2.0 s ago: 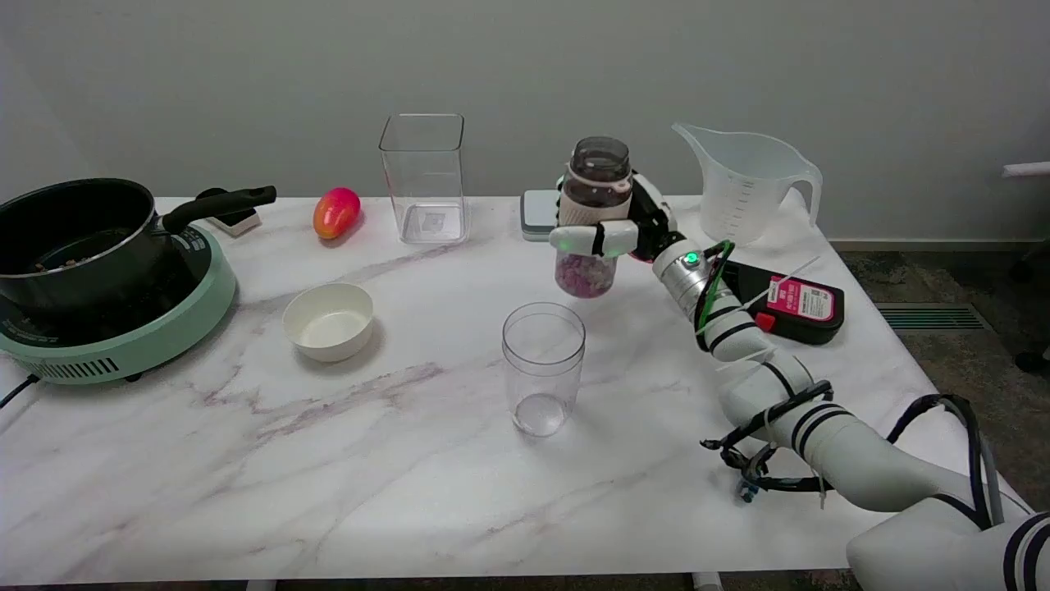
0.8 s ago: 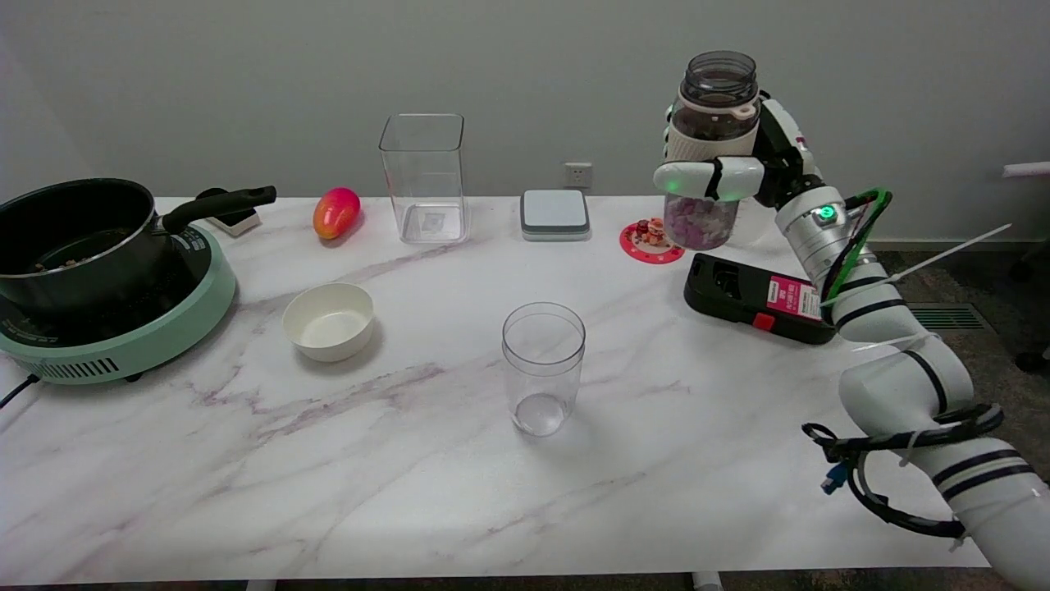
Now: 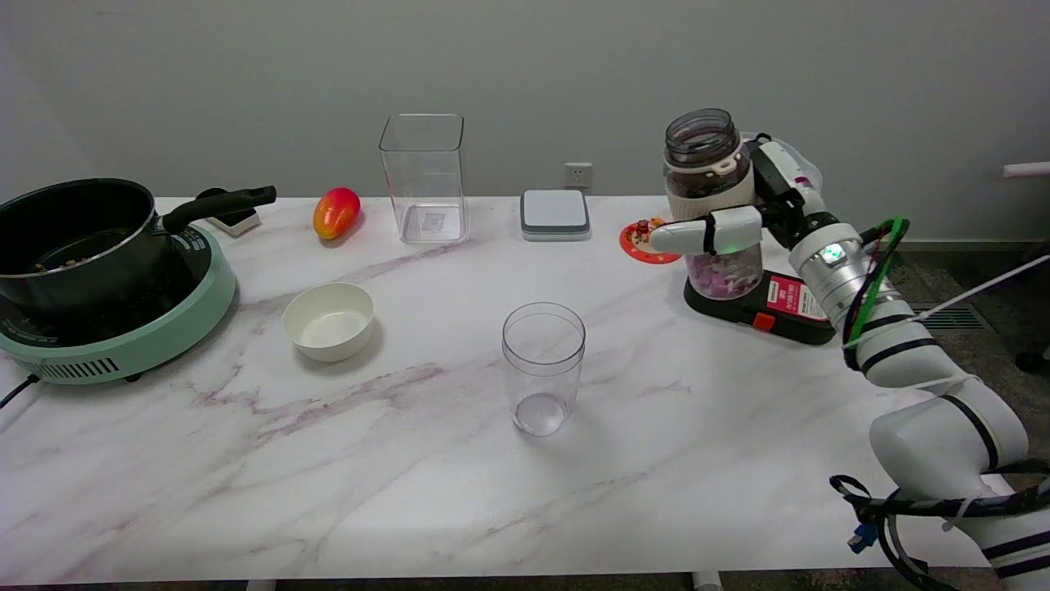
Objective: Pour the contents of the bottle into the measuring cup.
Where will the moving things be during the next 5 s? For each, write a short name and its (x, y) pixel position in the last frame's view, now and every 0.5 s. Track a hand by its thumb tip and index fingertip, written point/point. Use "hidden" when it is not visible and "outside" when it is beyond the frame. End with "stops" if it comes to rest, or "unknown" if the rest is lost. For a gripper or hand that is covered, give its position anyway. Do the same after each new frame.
clear bottle with beige sleeve: (714, 204) (750, 209) (766, 228) (758, 234) (728, 230) (697, 227) (680, 231) (664, 235) (660, 237) (656, 240) (652, 240)
pink and white candy pieces: (724, 273) (762, 276) (786, 293) (786, 292) (765, 274) (743, 256) (729, 248) (715, 241) (709, 240) (703, 239) (696, 238)
five-fingered robot hand: (650, 240)/(671, 172) (683, 251)/(704, 182) (695, 280)/(717, 200) (689, 292)/(710, 203) (663, 297)/(682, 190) (637, 302)/(655, 177) (626, 309)/(634, 187) (617, 314)/(615, 195) (617, 316)/(606, 200) (619, 319)/(601, 206) (618, 320)/(594, 209)

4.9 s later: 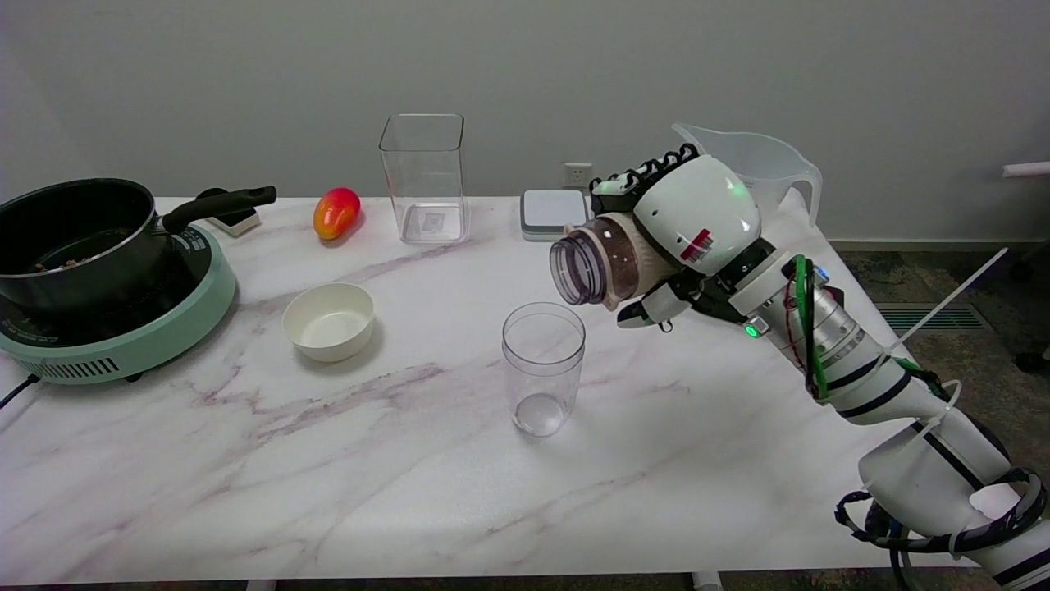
clear bottle with beige sleeve: (653, 240) (648, 241) (645, 240) (645, 240) (652, 233) (655, 227) (652, 226) (649, 226) (647, 224) (648, 217) (650, 212)
pink and white candy pieces: (697, 238) (691, 236) (682, 236) (674, 238) (661, 242) (648, 247) (634, 254) (621, 261) (614, 263) (606, 264) (590, 290)
five-fingered robot hand: (619, 320)/(596, 209) (615, 320)/(589, 212) (615, 318)/(584, 213) (617, 317)/(581, 213) (625, 309)/(585, 207) (629, 303)/(586, 203) (627, 301)/(582, 202) (625, 300)/(577, 204) (626, 298)/(574, 203) (629, 291)/(571, 197) (633, 287)/(571, 192)

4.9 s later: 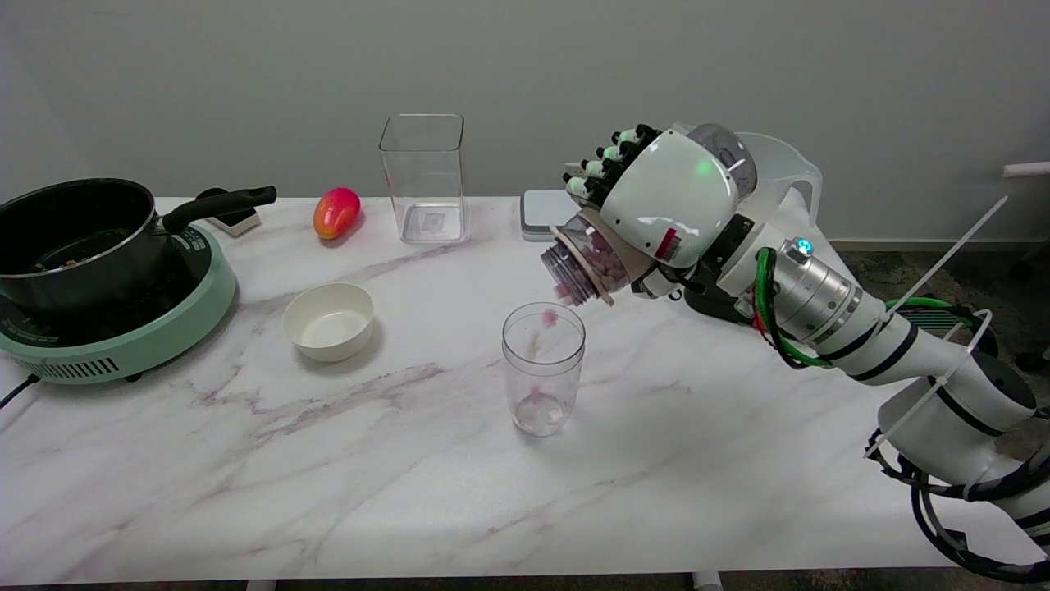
clear bottle with beige sleeve: (650, 212) (650, 213) (652, 208) (658, 203) (660, 202) (654, 208) (641, 225) (637, 235) (637, 231) (637, 227) (633, 222)
pink and white candy pieces: (596, 274) (565, 355) (559, 371) (561, 370) (561, 369) (559, 372) (556, 378) stops
five-fingered robot hand: (633, 287)/(571, 192) (633, 287)/(571, 192) (636, 283)/(572, 188) (642, 277)/(577, 185) (644, 276)/(576, 185) (641, 282)/(568, 192) (632, 297)/(557, 210) (629, 304)/(553, 222) (632, 299)/(553, 220) (634, 295)/(553, 217) (632, 289)/(548, 213)

